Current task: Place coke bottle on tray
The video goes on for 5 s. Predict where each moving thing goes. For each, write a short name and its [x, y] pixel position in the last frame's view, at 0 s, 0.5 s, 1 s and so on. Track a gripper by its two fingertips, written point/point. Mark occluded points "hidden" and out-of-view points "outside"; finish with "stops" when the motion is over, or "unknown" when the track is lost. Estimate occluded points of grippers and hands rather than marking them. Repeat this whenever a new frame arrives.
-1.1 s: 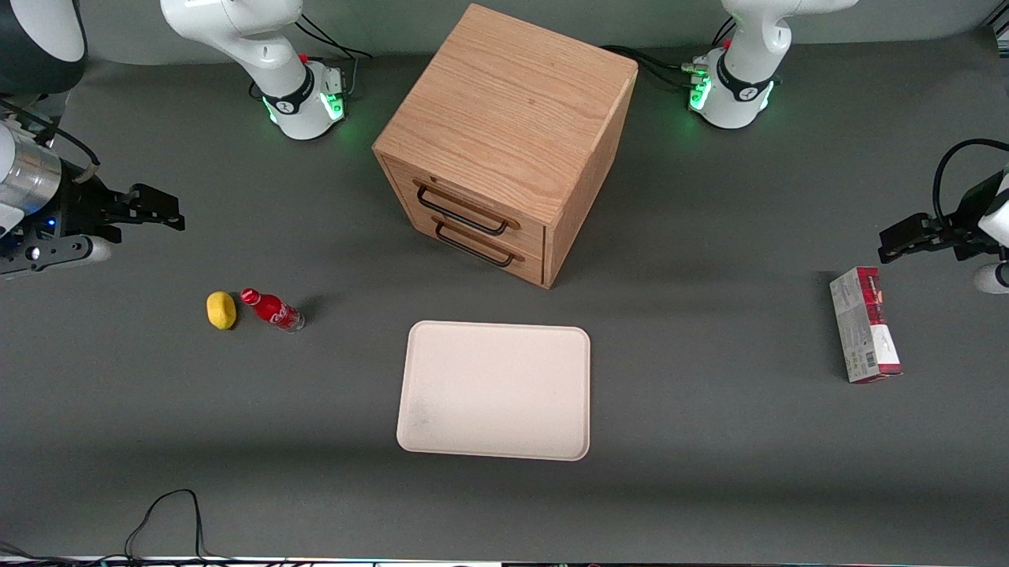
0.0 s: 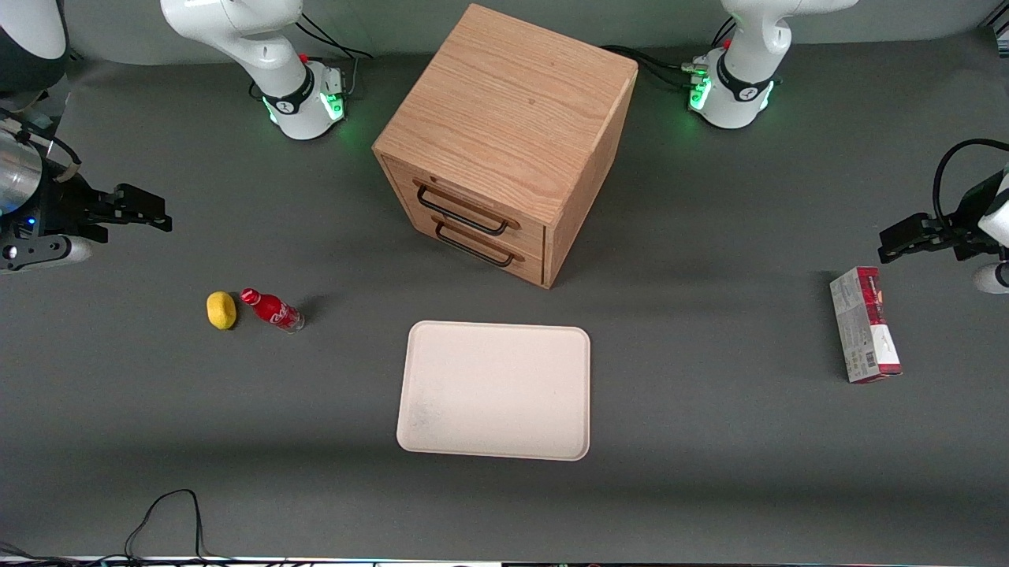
red coke bottle: [274, 310] [274, 310] [274, 310] [274, 310] [274, 310] [274, 310] [274, 310] [274, 310] [272, 308] [262, 301] [208, 279]
gripper: [110, 236]/[169, 226] [108, 234]/[166, 224] [115, 228]/[172, 218] [124, 228]/[180, 218] [182, 276]/[231, 268] [224, 290]/[268, 282] [229, 297]/[273, 290] [237, 298]/[269, 292] [247, 297]/[262, 295] [232, 288]/[247, 286] [158, 255]/[177, 253]

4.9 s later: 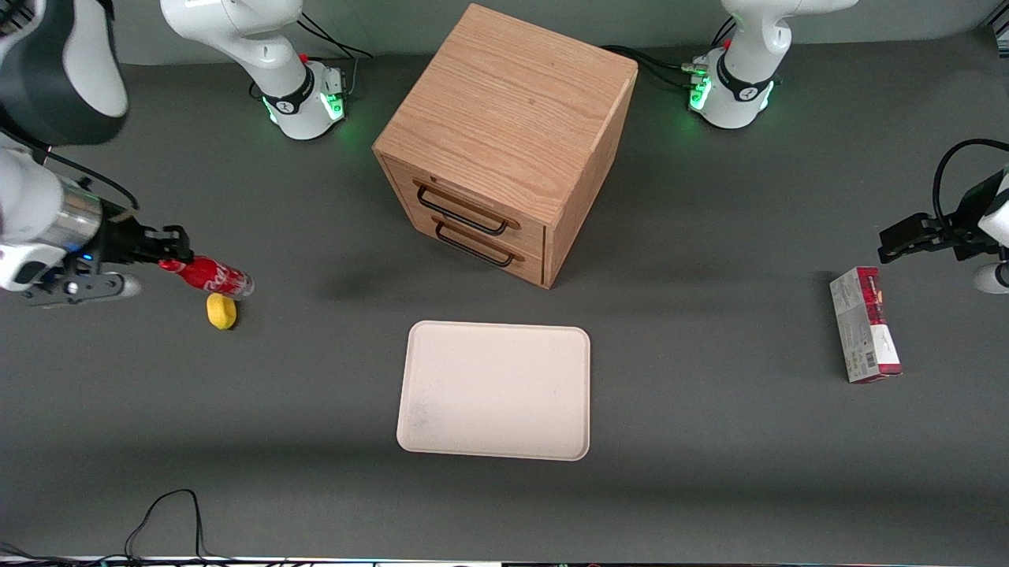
red coke bottle: [211, 276] [200, 290] [273, 339] [358, 385] [400, 396] [407, 400] [411, 401] stops
gripper: [173, 261]/[192, 259] [157, 276]/[177, 273] [208, 311]/[227, 312] [331, 371]/[347, 376] [377, 380]/[392, 385] [389, 385]/[404, 391] [397, 386]/[413, 393] [382, 382]/[426, 399] [372, 379]/[418, 396] [268, 339]/[322, 344] [169, 254]/[226, 248]

